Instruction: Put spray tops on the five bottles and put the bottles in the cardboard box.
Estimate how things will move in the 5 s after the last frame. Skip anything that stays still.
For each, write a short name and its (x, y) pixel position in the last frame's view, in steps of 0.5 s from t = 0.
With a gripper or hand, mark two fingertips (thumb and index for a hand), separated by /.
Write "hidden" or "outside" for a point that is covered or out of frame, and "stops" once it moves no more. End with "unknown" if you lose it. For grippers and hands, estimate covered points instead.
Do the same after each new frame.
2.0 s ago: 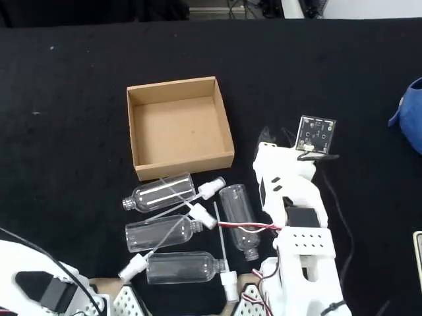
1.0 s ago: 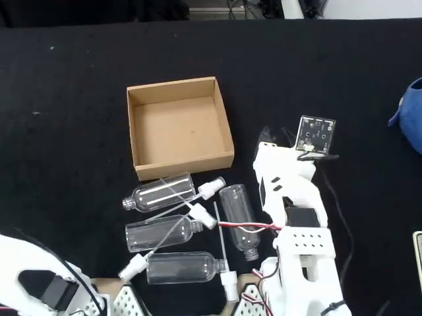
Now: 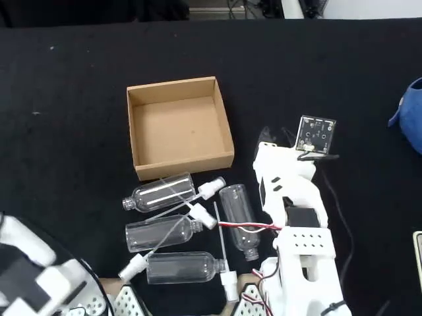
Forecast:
clear plastic bottle: hidden (15, 166) (73, 178) (102, 191) (98, 193) stops
left gripper: outside (8, 145)/(15, 134) (53, 167)/(82, 163) (33, 161)/(78, 161) outside outside outside outside outside outside outside

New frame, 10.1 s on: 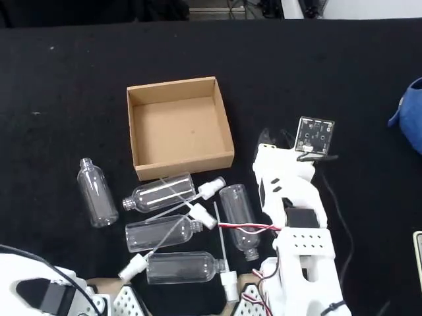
left gripper: outside outside outside outside outside outside (11, 149)/(18, 145) (39, 163)/(45, 158) (74, 197)/(80, 194) (83, 212)/(90, 210) (85, 215)/(91, 213)
right gripper: (264, 130)/(268, 129) (264, 130)/(268, 129) (264, 130)/(268, 129) (264, 130)/(268, 129) (264, 130)/(268, 129) (264, 130)/(268, 129) (264, 130)/(268, 129) (264, 130)/(268, 129) (264, 130)/(268, 129) (263, 134)/(267, 133) (258, 149)/(262, 147)

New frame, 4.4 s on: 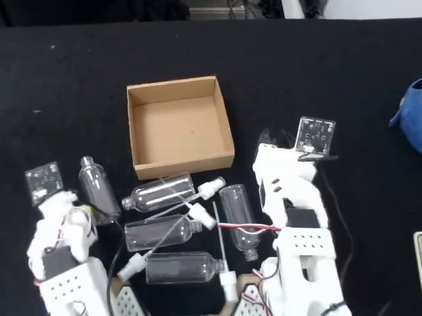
white spray top with tube: hidden hidden hidden hidden hidden hidden hidden hidden hidden (58, 130) (98, 139)
left gripper: (83, 211)/(90, 209) (84, 215)/(91, 212) (86, 218)/(93, 215) stops
right gripper: (264, 130)/(268, 129) (260, 145)/(263, 144) (255, 160)/(259, 158) (251, 171)/(255, 170) stops
human hand: outside outside outside outside outside outside outside outside outside (65, 121)/(56, 119) (29, 155)/(29, 165)

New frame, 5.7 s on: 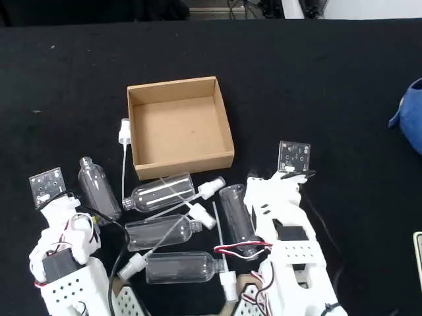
clear plastic bottle: (100, 192) (100, 192) (100, 192) (100, 191) (100, 191) (99, 192) (99, 191) (100, 189) (98, 189) (90, 198) (95, 203)
left gripper: (87, 221)/(94, 218) (87, 221)/(94, 218) (87, 221)/(94, 218) (82, 212)/(93, 209) (75, 202)/(94, 197) (67, 192)/(96, 186) (69, 189)/(105, 183) (77, 189)/(118, 184) (81, 190)/(116, 187) (79, 191)/(105, 194) (84, 188)/(108, 188)
right gripper: (251, 171)/(255, 170) (251, 171)/(255, 170) (251, 171)/(255, 170) (250, 171)/(254, 170) (247, 172)/(251, 170) (241, 172)/(245, 171) (250, 167)/(254, 166) (267, 159)/(271, 158) (278, 154)/(282, 153) stops

